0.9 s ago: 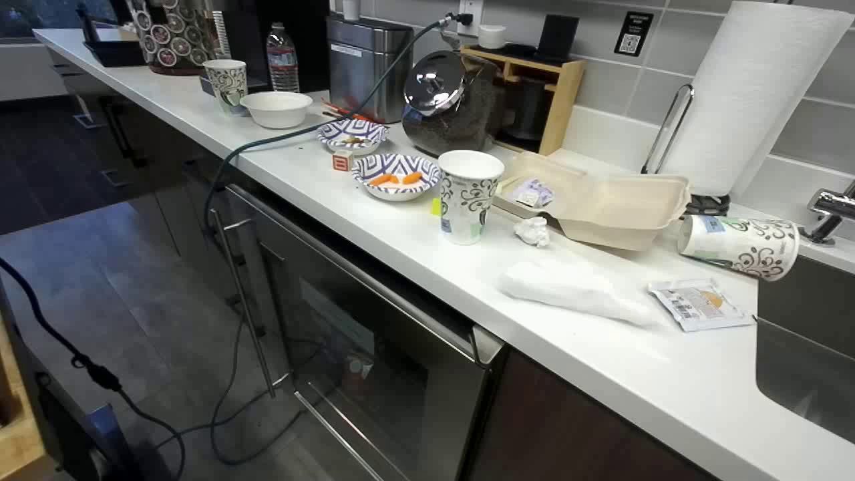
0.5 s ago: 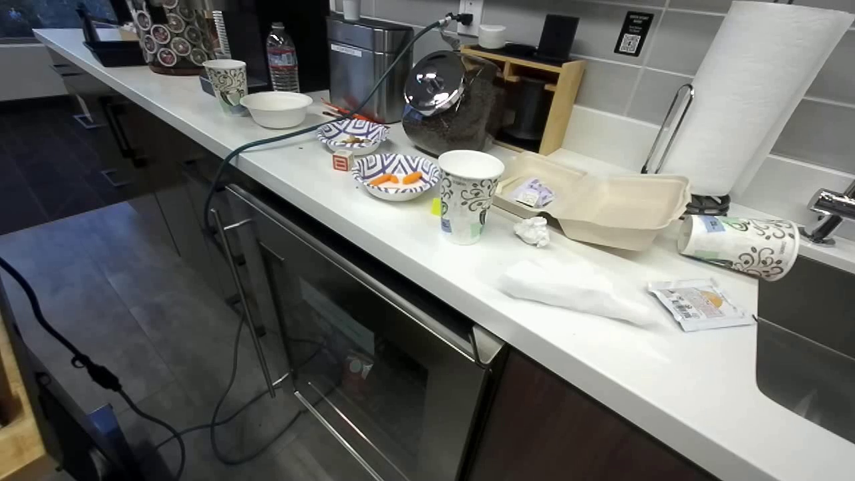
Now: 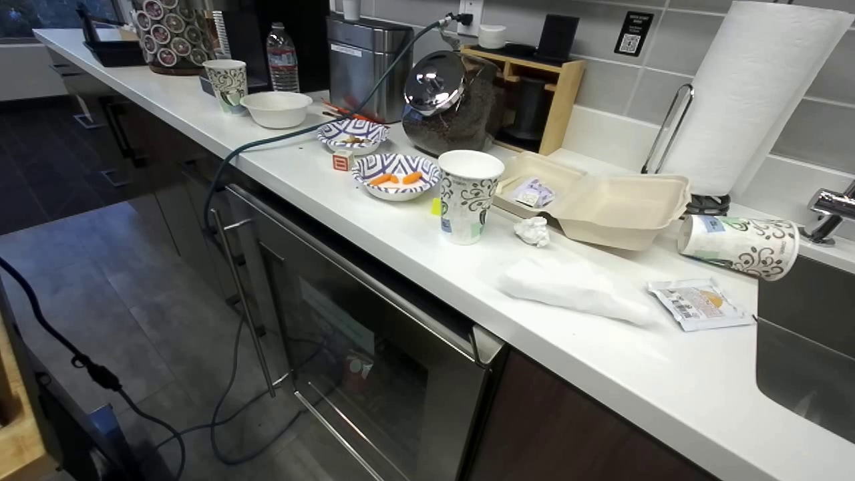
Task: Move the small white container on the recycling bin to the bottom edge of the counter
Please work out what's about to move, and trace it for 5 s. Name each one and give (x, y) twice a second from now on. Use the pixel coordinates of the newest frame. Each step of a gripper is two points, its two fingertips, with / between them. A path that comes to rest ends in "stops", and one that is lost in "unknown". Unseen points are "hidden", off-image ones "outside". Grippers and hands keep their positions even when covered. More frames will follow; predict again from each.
small white container: (351, 8) (351, 8) (351, 8) (351, 8) (351, 8) (351, 8) (353, 8) (349, 3) (336, 14) (319, 50) (304, 92)
black robot gripper: outside outside outside outside outside (353, 4)/(361, 1) (353, 5)/(361, 3) outside outside (321, 46)/(328, 41) (304, 89)/(314, 82)

